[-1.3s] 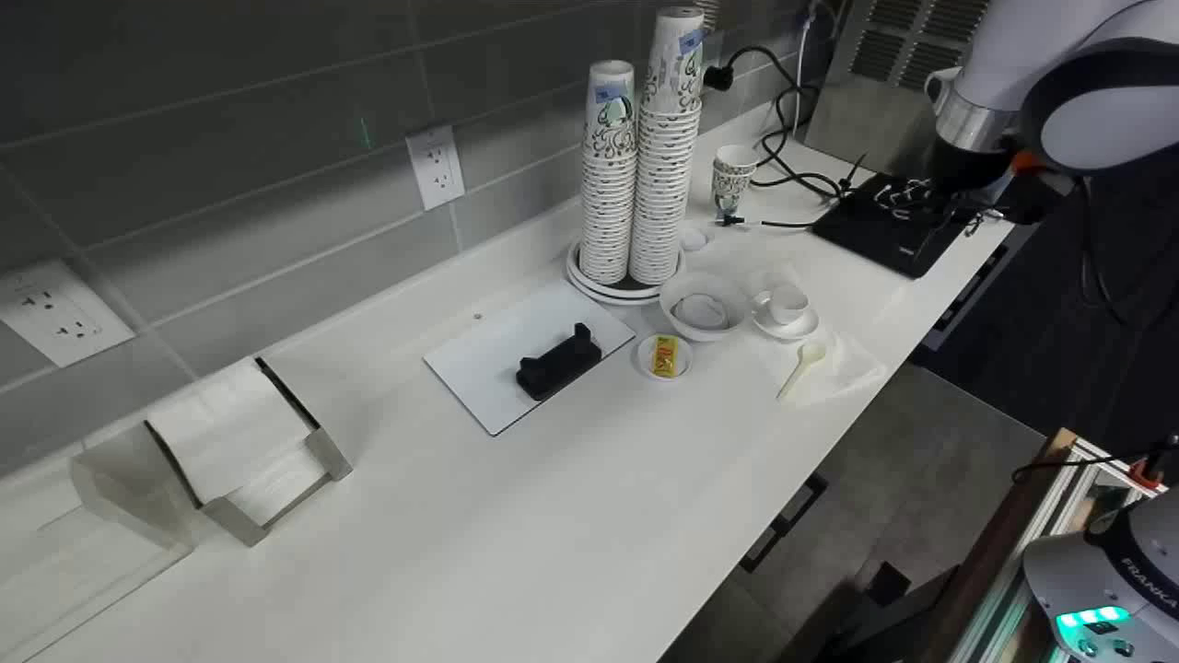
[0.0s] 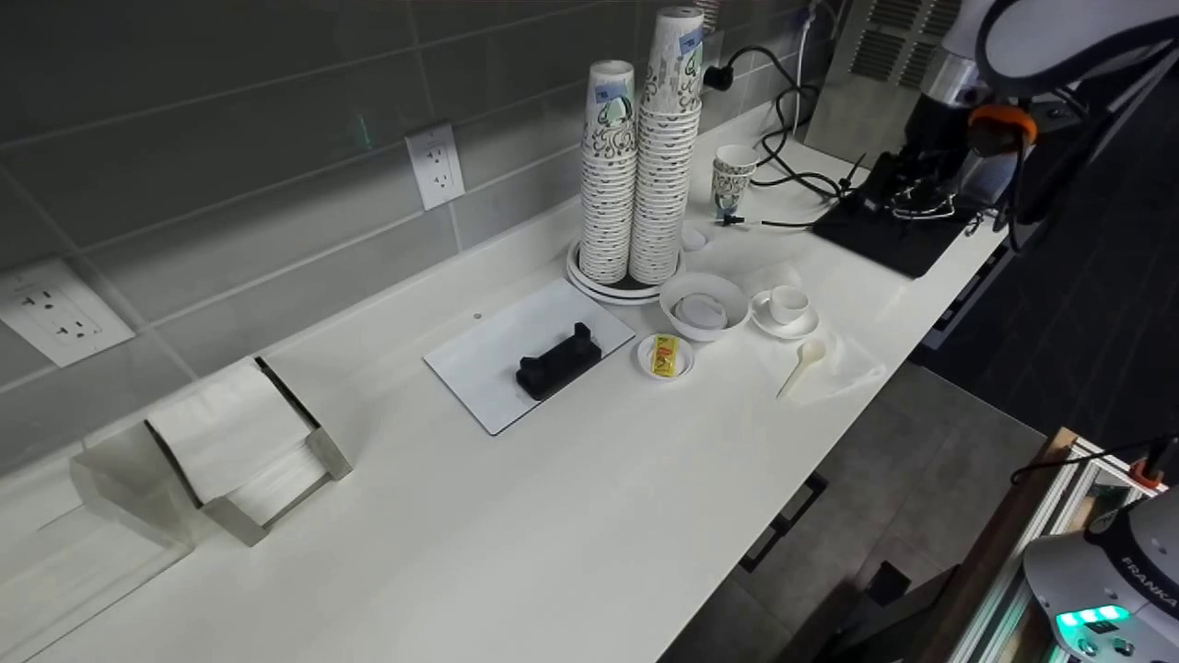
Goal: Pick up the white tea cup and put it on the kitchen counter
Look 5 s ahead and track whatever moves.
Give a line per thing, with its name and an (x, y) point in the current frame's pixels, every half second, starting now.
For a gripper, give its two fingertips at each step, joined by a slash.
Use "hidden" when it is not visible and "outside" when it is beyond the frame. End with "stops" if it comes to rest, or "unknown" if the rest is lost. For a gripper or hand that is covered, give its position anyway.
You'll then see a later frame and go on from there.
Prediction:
gripper: (914, 206)/(870, 221) (873, 232)/(824, 230) (843, 251)/(794, 244) (837, 249)/(788, 240) (826, 269)/(778, 257) (818, 280)/(775, 268) (806, 290)/(780, 283) (802, 294)/(786, 290) (797, 296)/(791, 294) (797, 294)/(791, 292) (791, 264)/(786, 261)

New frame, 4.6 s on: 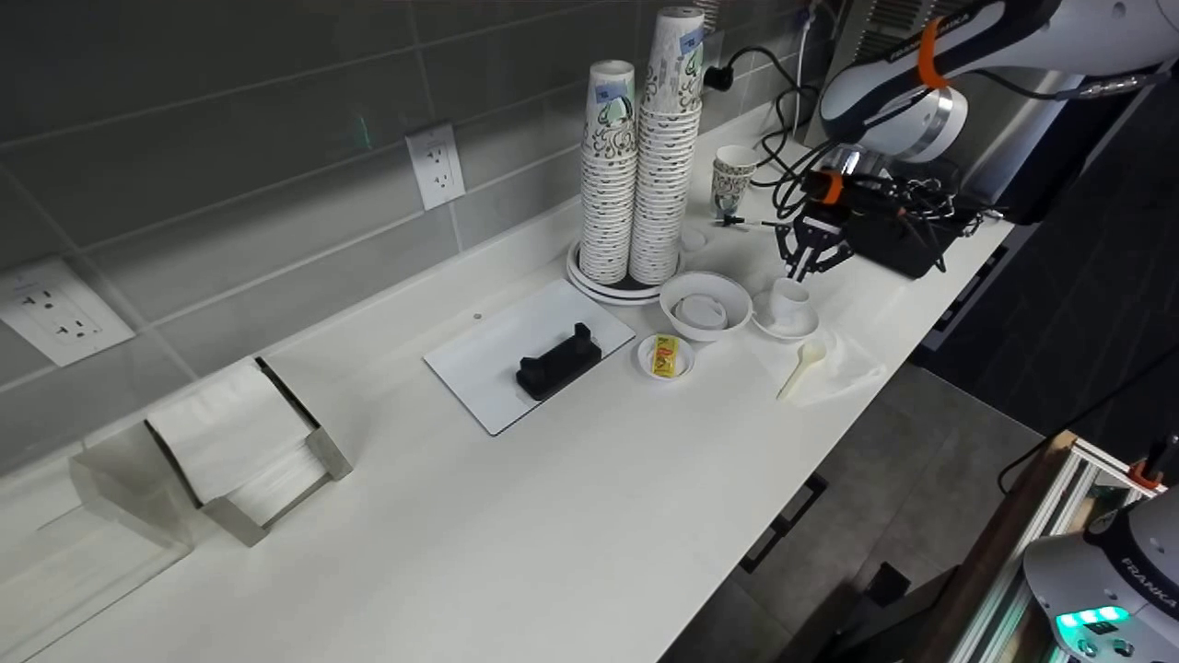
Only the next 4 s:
white tea cup: (788, 296) (788, 282) (787, 267) (784, 263) (781, 266) stops
gripper: (795, 290)/(789, 287) (792, 260)/(787, 257) (799, 256)/(794, 253) (800, 262)/(795, 259) (797, 264)/(793, 261) (796, 270)/(791, 267) (803, 273)/(785, 261) (828, 271)/(790, 251) (859, 266)/(813, 247)

